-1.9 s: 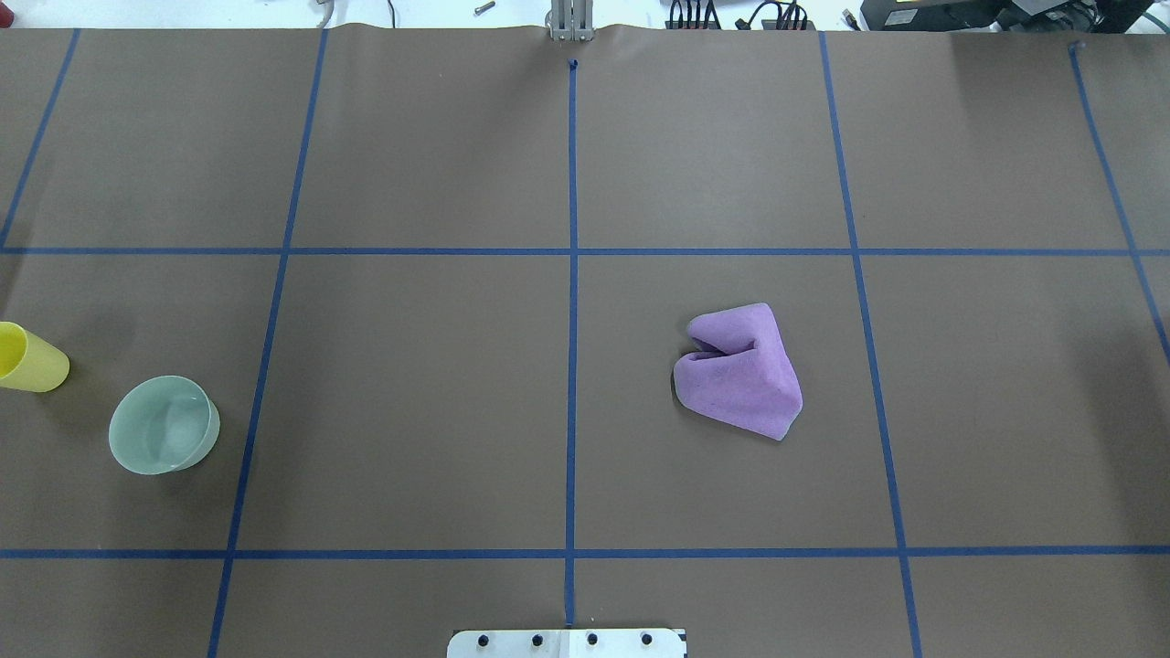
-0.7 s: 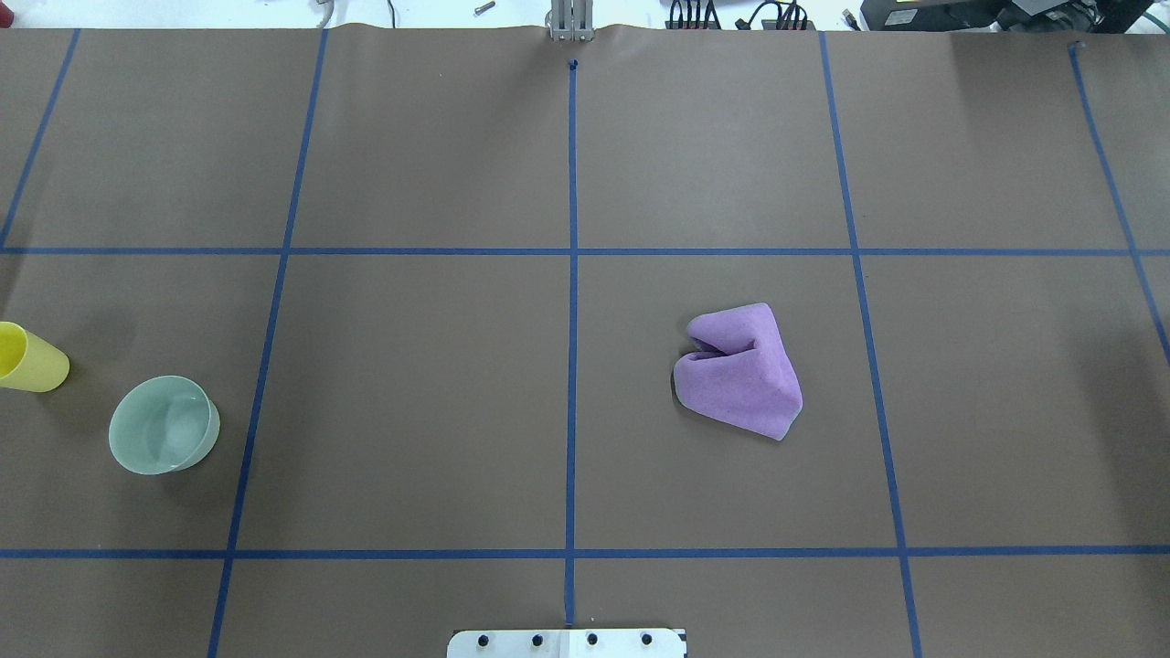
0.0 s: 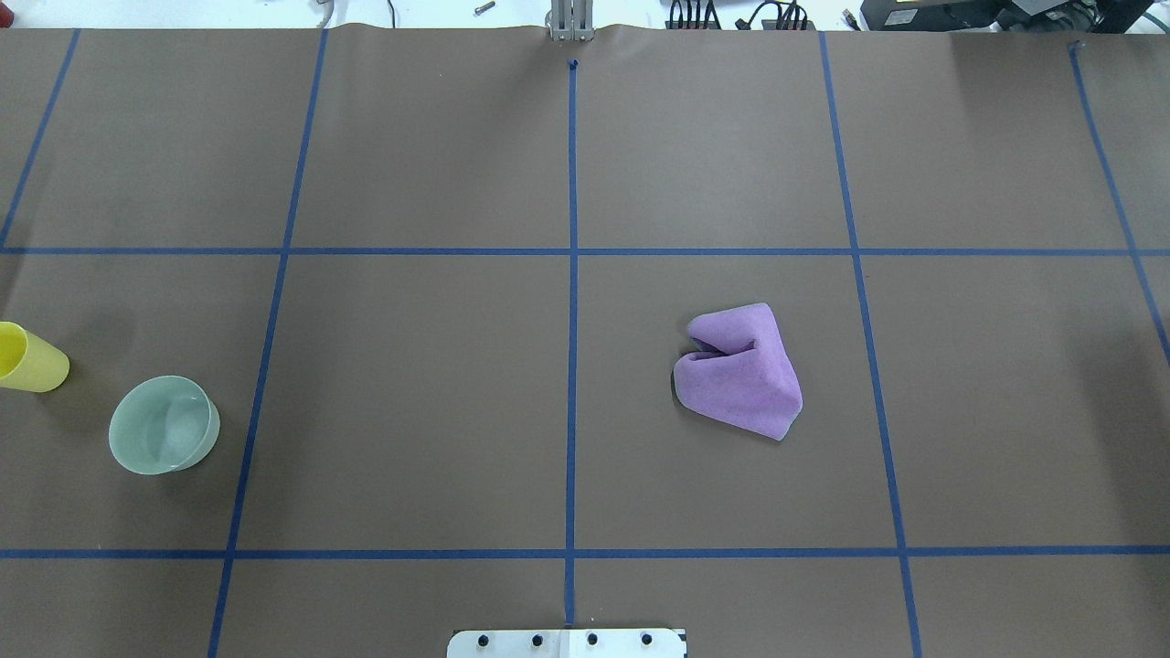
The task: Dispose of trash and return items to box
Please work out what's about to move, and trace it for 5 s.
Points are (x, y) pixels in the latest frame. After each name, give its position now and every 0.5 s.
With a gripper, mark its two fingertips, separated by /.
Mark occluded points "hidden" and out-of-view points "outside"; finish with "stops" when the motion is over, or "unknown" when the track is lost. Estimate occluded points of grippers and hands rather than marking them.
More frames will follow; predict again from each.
robot's left gripper: outside outside outside outside outside outside/(5, 331) outside outside outside outside outside

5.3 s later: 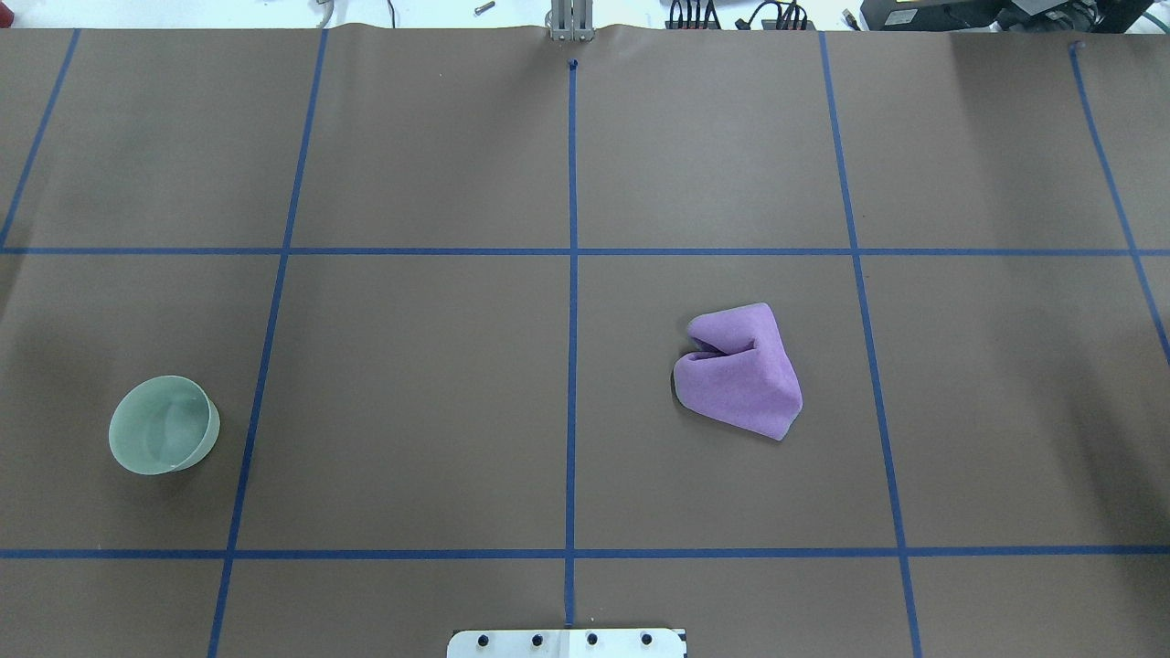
robot's left gripper: outside outside outside outside outside outside outside outside outside/(32, 303) (98, 361)/(150, 377) (158, 398)/(177, 405)

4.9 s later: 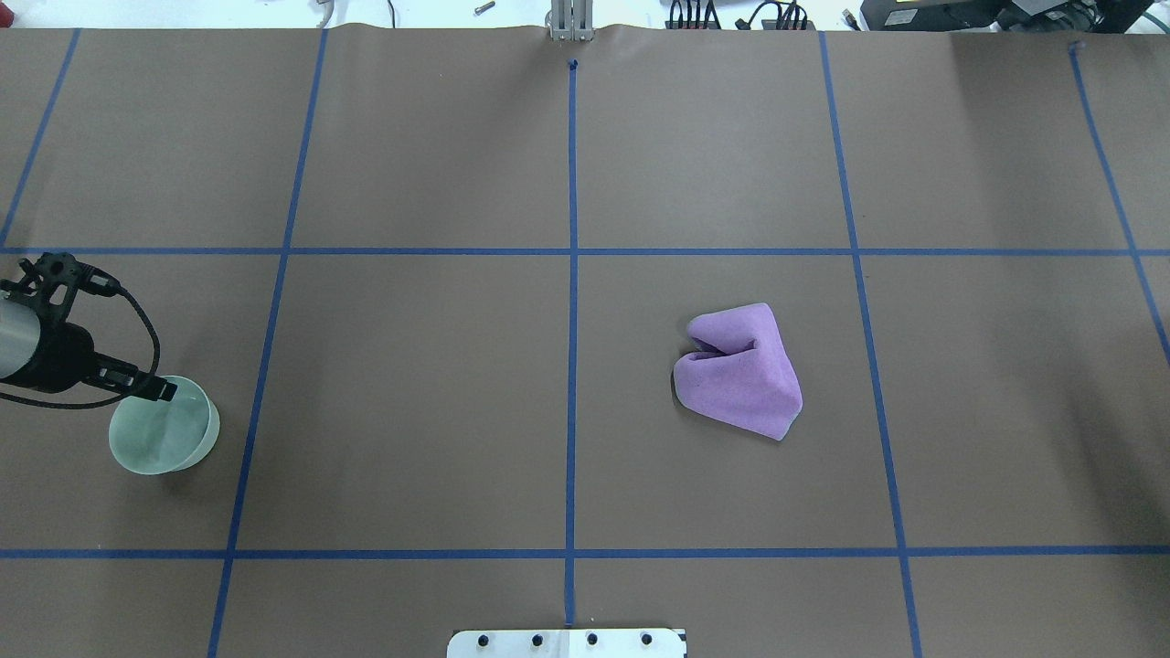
pale green bowl: (163, 424) (181, 397) (128, 336) hidden hidden hidden hidden hidden hidden hidden hidden
robot's left gripper: (148, 392)/(180, 404) (167, 402)/(169, 402) (96, 341)/(98, 342) outside outside outside outside outside outside outside outside
robot's right gripper: outside outside outside (1126, 254)/outside (1040, 250)/(1108, 243) (968, 251)/(1034, 246) (949, 255)/(1015, 250) (937, 261)/(1004, 257) (885, 282)/(952, 283) (820, 353)/(892, 354) (746, 383)/(821, 384)

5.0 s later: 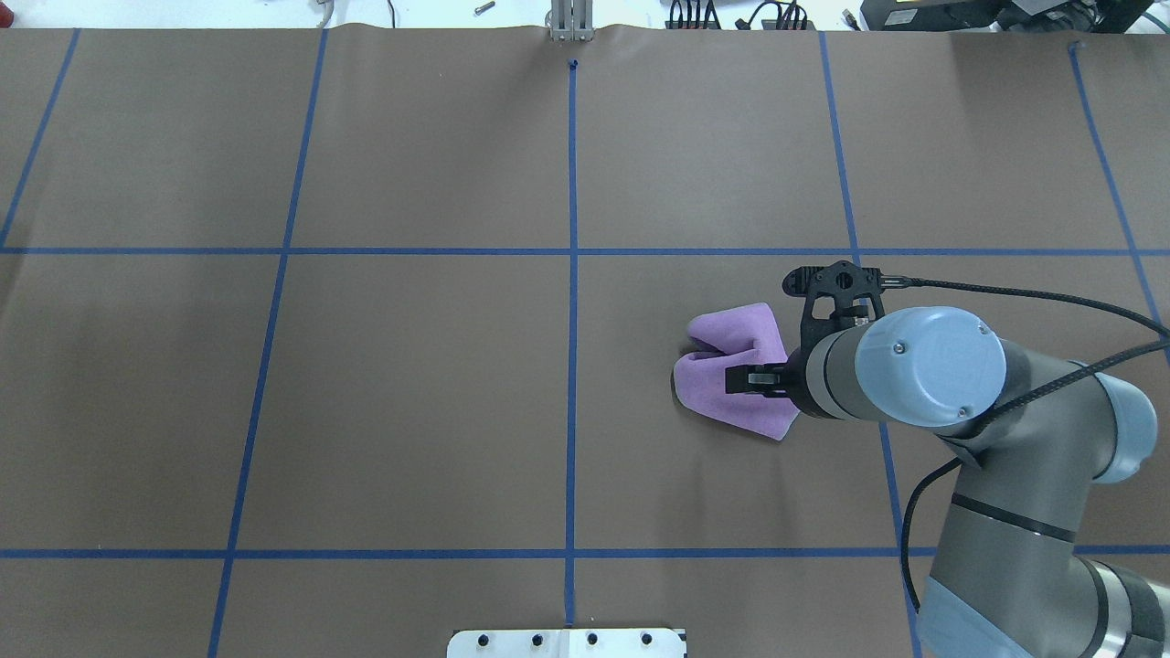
purple cloth: (740, 373) (740, 373) (740, 373) (740, 373) (740, 373) (740, 373) (740, 373) (785, 320) (830, 267) (1020, 258) (1155, 252)
robot's right gripper: (746, 383)/(821, 384) (739, 385)/(807, 386) (763, 380)/(784, 380) (757, 352)/(771, 352) (729, 329)/(800, 334) (718, 341)/(788, 345) (743, 338)/(766, 339) (774, 307)/(775, 307) (863, 229)/(864, 229) (1058, 184)/(1058, 184) outside

